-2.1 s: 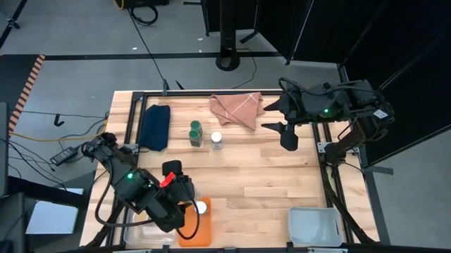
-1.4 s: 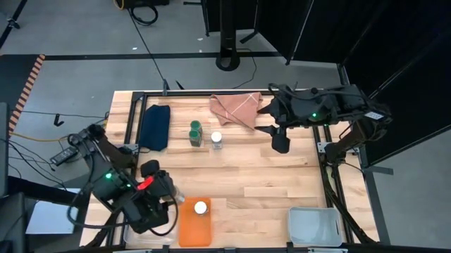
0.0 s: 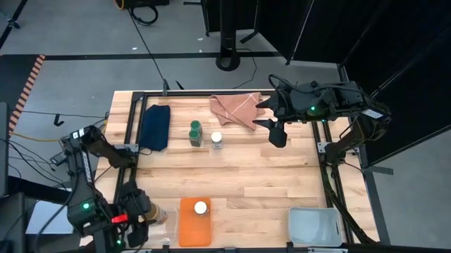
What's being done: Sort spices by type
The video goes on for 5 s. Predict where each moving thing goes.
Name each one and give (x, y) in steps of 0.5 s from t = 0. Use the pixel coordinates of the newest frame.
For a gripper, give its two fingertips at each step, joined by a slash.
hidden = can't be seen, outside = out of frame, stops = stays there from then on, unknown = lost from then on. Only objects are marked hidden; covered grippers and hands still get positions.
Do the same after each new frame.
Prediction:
gold-lidded spice jar: (156, 214) (156, 220) (154, 224) (155, 224) (159, 223) (162, 221) stops
robot's left gripper: (151, 204)/(155, 220) (153, 211)/(157, 227) (153, 215)/(156, 231) (156, 217)/(159, 232) (160, 216)/(163, 231) (160, 215)/(164, 229) (160, 213)/(163, 227) stops

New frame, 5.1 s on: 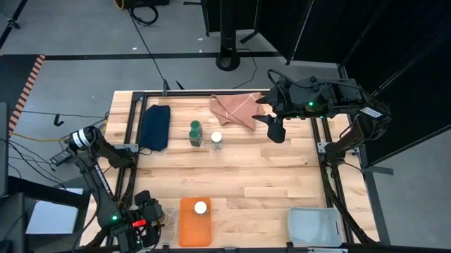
robot's left gripper: (161, 211)/(164, 225) (161, 211)/(164, 226) (161, 210)/(164, 226) (158, 210)/(162, 227) (155, 208)/(157, 225) (158, 185)/(163, 203) (177, 148)/(185, 164) (184, 121)/(194, 131) (191, 125)/(201, 132) (192, 131)/(202, 137) (191, 131)/(201, 136)
robot's right gripper: (252, 118)/(256, 103) (252, 118)/(256, 103) (253, 118)/(256, 103) (252, 117)/(256, 101) (252, 112)/(257, 96) (249, 115)/(255, 99) (249, 118)/(256, 103) (253, 114)/(259, 100) (259, 110)/(266, 95) (261, 105)/(268, 91) (260, 105)/(268, 91)

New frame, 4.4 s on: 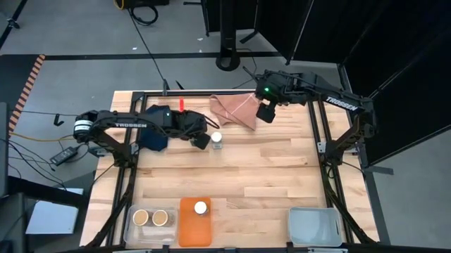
green-lidded spice jar: (195, 138) hidden hidden hidden hidden hidden hidden (228, 145) (230, 157) (231, 163) (231, 163)
robot's left gripper: (191, 131)/(202, 137) (191, 131)/(201, 136) (192, 133)/(202, 138) (195, 135)/(202, 139) (198, 137)/(206, 141) (199, 132)/(206, 137) (212, 126)/(219, 132) (224, 137)/(229, 145) (227, 152)/(229, 162) (227, 157)/(230, 168) (230, 153)/(233, 164)
robot's right gripper: (260, 106)/(268, 92) (260, 105)/(268, 91) (258, 106)/(265, 92) (257, 106)/(264, 92) (257, 106)/(264, 92) (259, 107)/(264, 93) (272, 120)/(275, 106) (277, 144)/(274, 129) (256, 160)/(251, 143) (239, 175)/(234, 158) (233, 172)/(229, 154)

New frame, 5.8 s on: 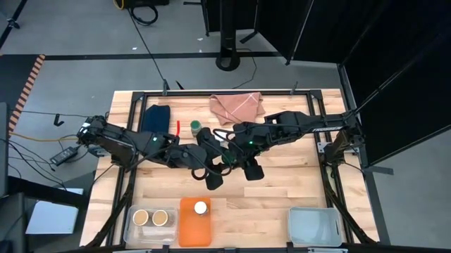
green-lidded spice jar: (231, 160) (233, 148) (235, 136) (237, 124) (237, 124) (237, 123) (237, 123) (238, 124) (238, 128) (252, 144) (265, 149)
robot's left gripper: (230, 151)/(233, 164) (228, 148)/(232, 162) (216, 130)/(221, 145) (229, 133)/(234, 149) (229, 123)/(235, 139) (233, 120)/(239, 135) (236, 122)/(239, 134) (236, 123)/(240, 134) (230, 126)/(234, 137) (242, 140)/(245, 150) (267, 150)/(269, 160)
robot's right gripper: (233, 166)/(230, 154) (231, 162)/(229, 150) (232, 144)/(230, 131) (231, 135)/(230, 121) (231, 134)/(230, 120) (230, 133)/(229, 119) (230, 134)/(229, 119) (232, 138)/(229, 117) (255, 133)/(254, 110) (256, 141)/(254, 120) (275, 153)/(274, 133)

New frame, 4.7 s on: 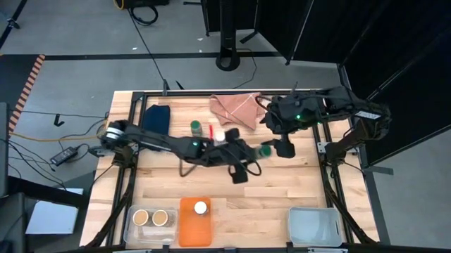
green-lidded spice jar: (261, 153) (267, 147) (269, 144) (268, 144) (268, 144) (266, 144) (266, 144) (267, 144) (276, 148) (288, 158) (311, 190)
robot's left gripper: (253, 148)/(255, 158) (271, 142)/(273, 152) (269, 142)/(271, 151) (269, 142)/(271, 151) (269, 141)/(271, 150) (268, 141)/(270, 150) (268, 141)/(270, 150) (267, 142)/(269, 152) (259, 145)/(261, 159) stops
robot's right gripper: (262, 145)/(260, 124) (276, 155)/(275, 135) (274, 148)/(273, 128) (275, 148)/(274, 129) (271, 148)/(270, 130) (270, 147)/(269, 131) (269, 146)/(268, 135) (270, 146)/(269, 136) (276, 144)/(276, 133) (289, 160)/(291, 150) (312, 195)/(317, 185)

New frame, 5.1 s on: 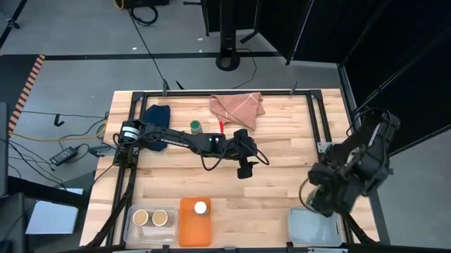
robot's right gripper: (316, 199)/(321, 190) (326, 216)/(334, 209) (325, 220)/(335, 215) (320, 220)/(331, 216) (316, 223)/(327, 219) (318, 217)/(327, 212) (322, 220)/(330, 213) (323, 222)/(329, 213) (323, 223)/(328, 213) stops

